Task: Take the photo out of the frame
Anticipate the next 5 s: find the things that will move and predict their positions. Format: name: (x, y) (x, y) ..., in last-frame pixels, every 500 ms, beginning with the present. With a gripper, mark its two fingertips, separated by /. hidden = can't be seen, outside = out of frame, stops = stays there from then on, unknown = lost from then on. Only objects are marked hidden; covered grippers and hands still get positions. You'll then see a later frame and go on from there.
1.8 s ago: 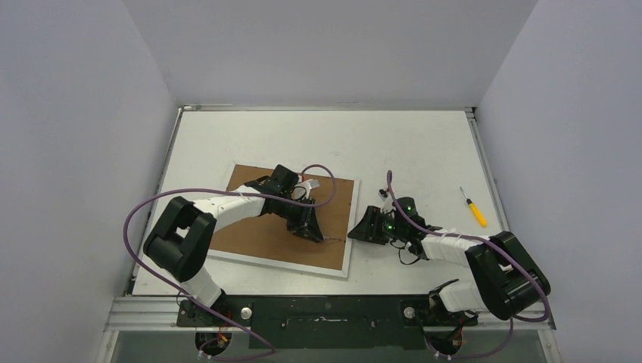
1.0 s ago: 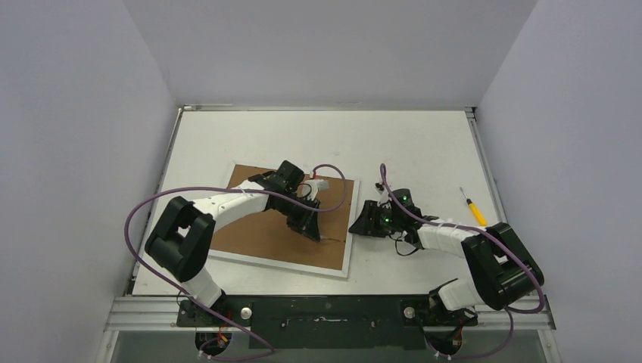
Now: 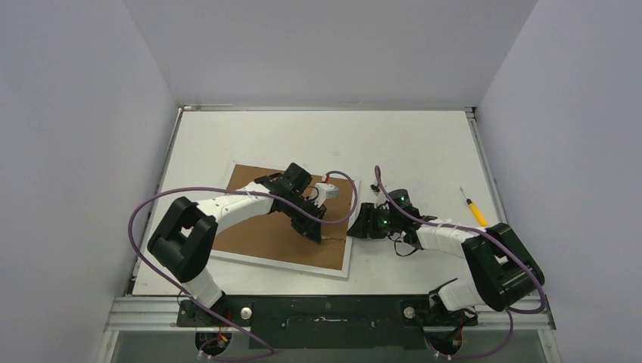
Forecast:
robot's right gripper: (348, 233)/(357, 233) (351, 238)/(360, 238) (343, 221)/(352, 218) (326, 235)/(331, 232) (327, 238)/(331, 236) (336, 232)/(346, 229) (348, 228)/(359, 228) (348, 231)/(357, 231) (348, 236)/(357, 236) stops

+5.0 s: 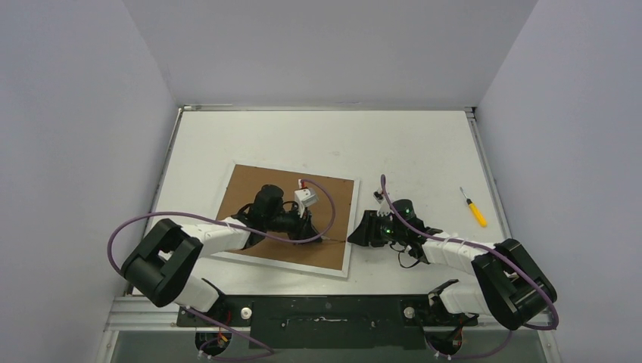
thin clear-handled screwdriver: (321, 239) (324, 238) (325, 236) (326, 235) (333, 230) (341, 234) (346, 246) (327, 236) stops
robot's left gripper: (321, 237)/(322, 239) (322, 237)/(324, 239) (322, 236)/(324, 239) (326, 232)/(328, 234) (337, 227)/(339, 230) (348, 230)/(350, 233) (353, 245)/(355, 248) (332, 236)/(334, 238) (330, 228)/(332, 230) (330, 226)/(333, 227) (325, 223)/(328, 224)

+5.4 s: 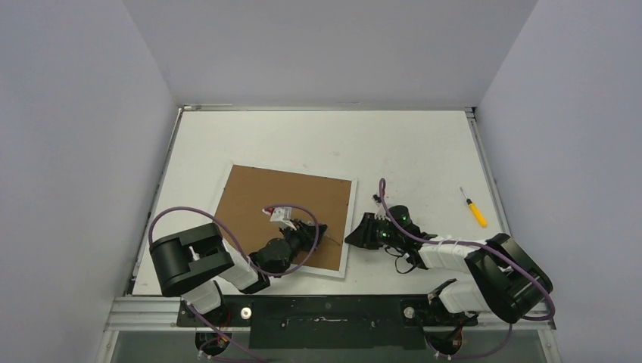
thin clear-handled screwdriver: (324, 233) (322, 234) (317, 236) (320, 235) (323, 234) (327, 234) (332, 234) (330, 232) (334, 231) (332, 230) (318, 221)
robot's left gripper: (323, 224)/(326, 224) (320, 225)/(324, 224) (313, 226)/(316, 225) (315, 226)/(317, 224) (318, 223)/(322, 222) (328, 223)/(332, 222) (331, 223)/(335, 223) (331, 221)/(335, 221) (336, 220)/(340, 220) (336, 219)/(341, 219) (316, 210)/(319, 209)
robot's right gripper: (345, 239)/(349, 240) (345, 239)/(349, 240) (344, 240)/(347, 240) (343, 239)/(347, 239) (343, 239)/(347, 239) (343, 239)/(346, 239) (342, 239)/(346, 239) (340, 238)/(343, 238) (340, 238)/(343, 238) (340, 237)/(343, 237) (349, 215)/(358, 215)

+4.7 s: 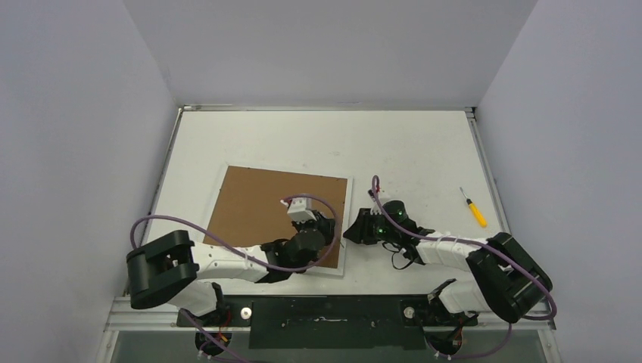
thin clear-handled screwdriver: (331, 230) (316, 213) (315, 195) (318, 195) (321, 196) (323, 195) (323, 195) (323, 193) (325, 191) (329, 189) (332, 188)
robot's left gripper: (330, 219)/(334, 218) (311, 204)/(313, 203) (313, 187)/(314, 185) (313, 188)/(314, 186) (314, 187)/(316, 185) (315, 186)/(317, 184) (316, 186)/(318, 184) (316, 185)/(318, 183) (318, 182)/(321, 181) (325, 179)/(327, 177) (330, 177)/(333, 176)
robot's right gripper: (344, 234)/(349, 233) (349, 203)/(358, 203) (350, 199)/(356, 200) (353, 200)/(358, 202) (347, 202)/(351, 204) stops

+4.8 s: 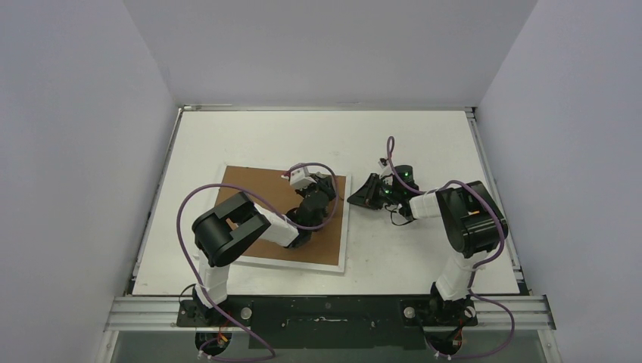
thin clear-handled screwdriver: (331, 189) (334, 188) (337, 188) (341, 187) (343, 187) (331, 187) (321, 191) (318, 199) (321, 203) (319, 209) (318, 204)
robot's left gripper: (327, 178)/(330, 177) (333, 177)/(336, 176) (335, 177)/(338, 176) (341, 176)/(344, 176) (347, 179)/(351, 180) (337, 178)/(340, 178) (323, 183)/(326, 183) (319, 188)/(322, 187) (323, 203)/(325, 203) (319, 210)/(321, 209) (321, 203)/(323, 202)
robot's right gripper: (347, 200)/(349, 201) (348, 201)/(350, 202) (349, 202)/(350, 203) (349, 202)/(350, 203) (350, 204)/(351, 205) (348, 200)/(357, 201) (327, 209)/(341, 195) (320, 220)/(335, 204) (342, 202)/(348, 198) (345, 201)/(358, 196) (354, 208)/(360, 209)

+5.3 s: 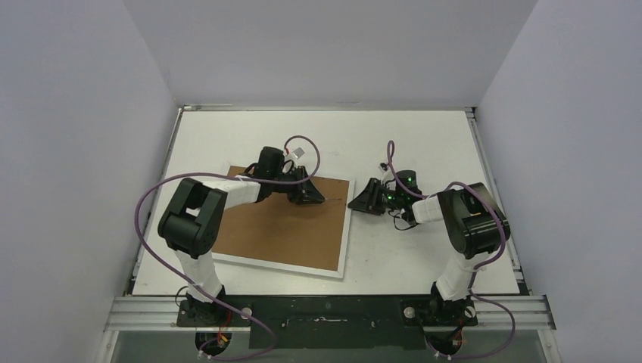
thin clear-handled screwdriver: (321, 200) (325, 202) (323, 206) (320, 210) (324, 213) (330, 216) (339, 219) (340, 220) (335, 219) (335, 207) (325, 210)
robot's left gripper: (322, 200)/(324, 199) (326, 203)/(328, 202) (327, 205)/(329, 204) (324, 214)/(326, 213) (325, 216)/(327, 215) (333, 219)/(336, 218) (349, 223)/(352, 222) (341, 225)/(343, 225) (340, 227)/(343, 227) (336, 208)/(338, 208) (326, 208)/(328, 208)
robot's right gripper: (349, 205)/(354, 207) (348, 203)/(351, 204) (348, 202)/(351, 203) (347, 202)/(349, 203) (347, 202)/(349, 202) (346, 201)/(348, 202) (344, 201)/(346, 202) (350, 198)/(356, 199) (338, 194)/(349, 192) (356, 216)/(366, 215) (352, 199)/(368, 197)

